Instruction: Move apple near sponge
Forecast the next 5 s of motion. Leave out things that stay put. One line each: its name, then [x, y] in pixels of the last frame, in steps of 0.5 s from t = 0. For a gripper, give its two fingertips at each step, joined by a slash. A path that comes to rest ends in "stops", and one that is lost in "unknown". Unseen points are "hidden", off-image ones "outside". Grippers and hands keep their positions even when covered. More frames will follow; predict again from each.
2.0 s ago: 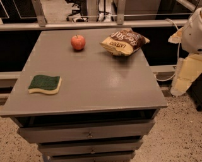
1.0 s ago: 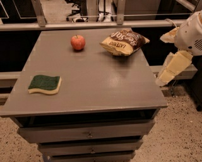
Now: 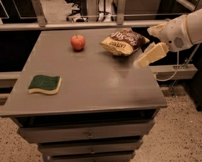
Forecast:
robot gripper: [135, 66]/[148, 30] [128, 59]/[142, 26] [120, 52]/[134, 23] [110, 45]/[124, 19] [100, 43]/[114, 18] [93, 44]/[107, 19] [87, 46]/[102, 23] [83, 48]/[97, 26] [79, 50]/[92, 28] [75, 51]/[86, 30] [70, 50]/[78, 34]

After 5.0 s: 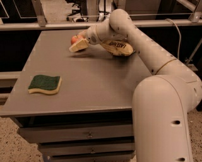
red apple: [78, 42] [79, 42] [79, 43] [79, 43] [80, 43] [74, 47] [64, 55] [60, 58] [55, 63] [55, 65] [55, 66]
robot gripper: [70, 50]/[78, 34] [72, 47]/[76, 35] [73, 47]/[76, 35] [74, 48]/[76, 35] [75, 49]/[77, 34] [69, 53]/[71, 38] [60, 62]/[61, 46] [55, 65]/[56, 49] [51, 70]/[51, 53] [51, 73]/[51, 56] [51, 74]/[51, 57]

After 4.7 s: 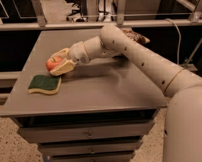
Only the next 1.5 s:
robot gripper: [51, 73]/[51, 56] [51, 74]/[50, 57] [50, 76]/[49, 59] [58, 81]/[55, 52]

